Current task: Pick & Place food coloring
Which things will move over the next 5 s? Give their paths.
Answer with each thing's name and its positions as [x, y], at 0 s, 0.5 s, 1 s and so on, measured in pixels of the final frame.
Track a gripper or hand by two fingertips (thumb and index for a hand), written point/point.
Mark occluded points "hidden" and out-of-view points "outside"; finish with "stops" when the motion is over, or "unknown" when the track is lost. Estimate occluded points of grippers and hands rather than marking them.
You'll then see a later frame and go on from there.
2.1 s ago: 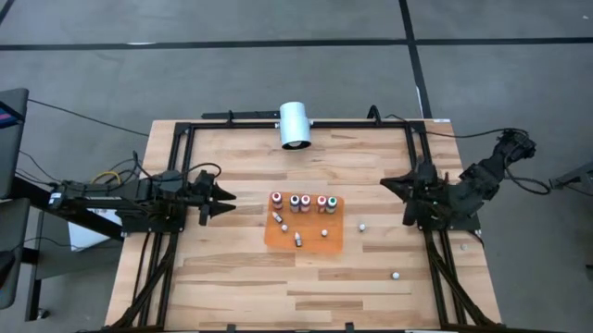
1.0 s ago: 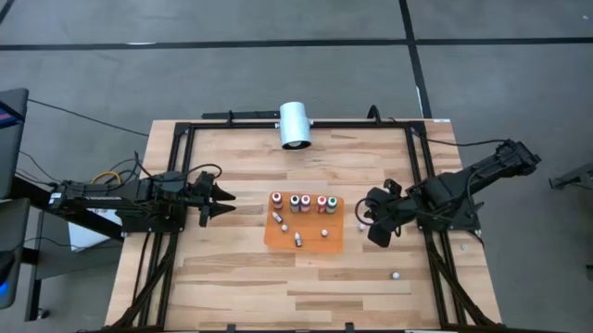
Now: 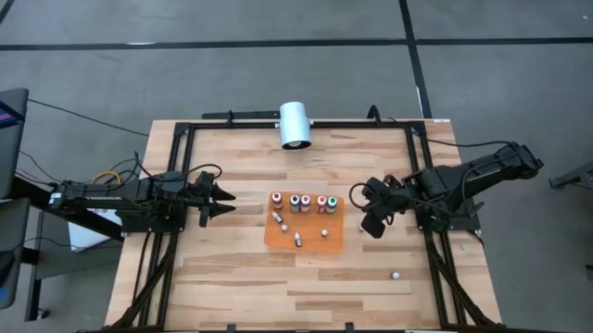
robot's right gripper: [363, 210]/[363, 210] [363, 214]/[365, 211] [363, 221]/[369, 209] [360, 228]/[366, 214] [365, 231]/[370, 217] [362, 229]/[367, 216] [360, 228]/[366, 215] [361, 229]/[366, 216] [362, 228]/[366, 218] stops

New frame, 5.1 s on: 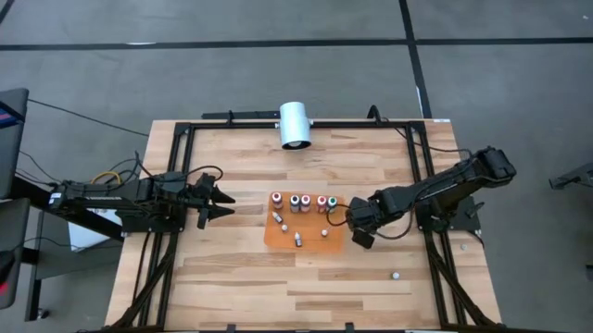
small white-capped food coloring bottle: hidden [340, 231] [335, 233] [328, 235] hidden hidden hidden hidden hidden hidden hidden
human hand: outside outside outside outside outside outside [528, 225]/[524, 235] [500, 177]/[497, 187] [453, 97]/[450, 106] [350, 37]/[350, 46] [258, 15]/[259, 22]
robot's right gripper: [364, 225]/[366, 222] [348, 230]/[349, 227] [335, 238]/[335, 234] [326, 238]/[327, 234] [324, 234]/[326, 229] [325, 229]/[327, 225] [319, 227]/[320, 222] [320, 228]/[321, 224] [323, 226]/[323, 222] [326, 227]/[326, 222] [327, 229]/[328, 224]

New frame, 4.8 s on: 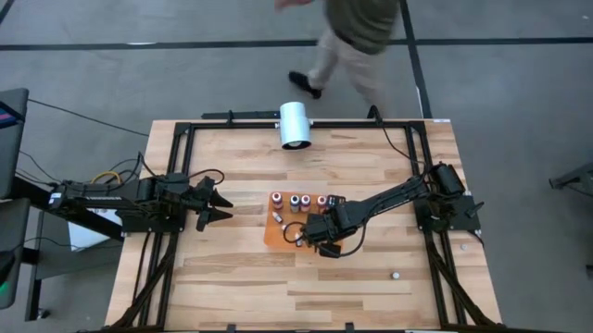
human hand: [277, 3]/[276, 9] [229, 34]/[234, 41] outside outside outside outside outside outside outside outside outside
robot's right gripper: [327, 229]/[328, 224] [327, 230]/[328, 223] [330, 230]/[331, 222] [350, 238]/[353, 231] [392, 278]/[396, 270] [404, 295]/[414, 284] [400, 290]/[410, 278] [397, 286]/[407, 274] [394, 281]/[405, 271] stops

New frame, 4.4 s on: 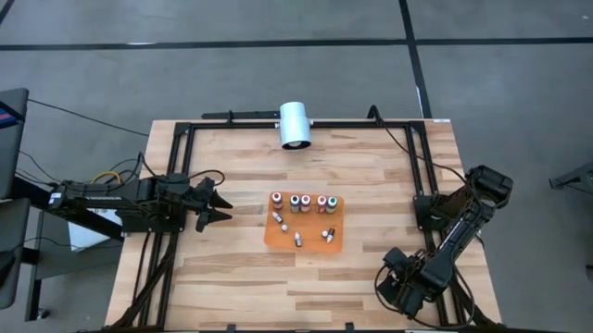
robot's right gripper: [392, 281]/[403, 271] [388, 278]/[400, 269] [387, 286]/[398, 277] [388, 284]/[397, 277] [390, 281]/[395, 277] [389, 280]/[392, 277] [379, 281]/[383, 278] [355, 277]/[357, 273] [332, 266]/[335, 262] [310, 230]/[313, 228] [295, 227]/[297, 224]

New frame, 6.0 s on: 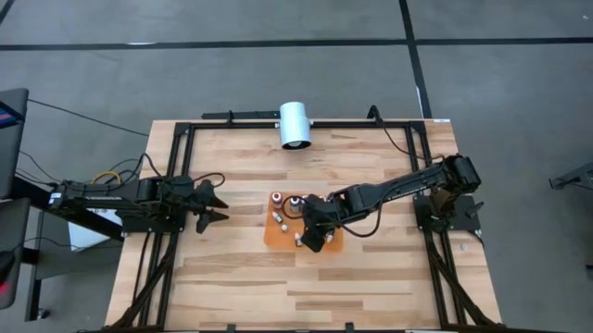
robot's right gripper: [310, 228]/[312, 225] [316, 229]/[319, 225] [315, 226]/[317, 223] [314, 231]/[316, 227] [314, 230]/[316, 227] [314, 231]/[317, 228] [315, 234]/[318, 230] [315, 235]/[319, 230] [308, 235]/[312, 230] [319, 218]/[322, 212] [341, 223]/[345, 216]

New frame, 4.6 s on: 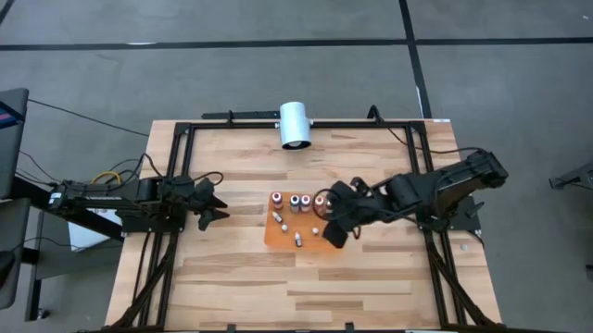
robot's left gripper: [228, 207]/[230, 215] [236, 209]/[231, 219] [235, 209]/[230, 219] [234, 194]/[229, 204] [228, 178]/[222, 189] [226, 177]/[220, 188] [236, 190]/[229, 202] [229, 195]/[222, 206] [224, 195]/[220, 208] stops
robot's right gripper: [323, 216]/[326, 210] [347, 223]/[350, 216] [360, 197]/[364, 190] [381, 173]/[384, 166] [386, 177]/[388, 172] [387, 181]/[388, 176] [382, 184]/[384, 180] [380, 187]/[381, 183] [379, 182]/[381, 178] [376, 190]/[377, 185] [384, 182]/[386, 177]

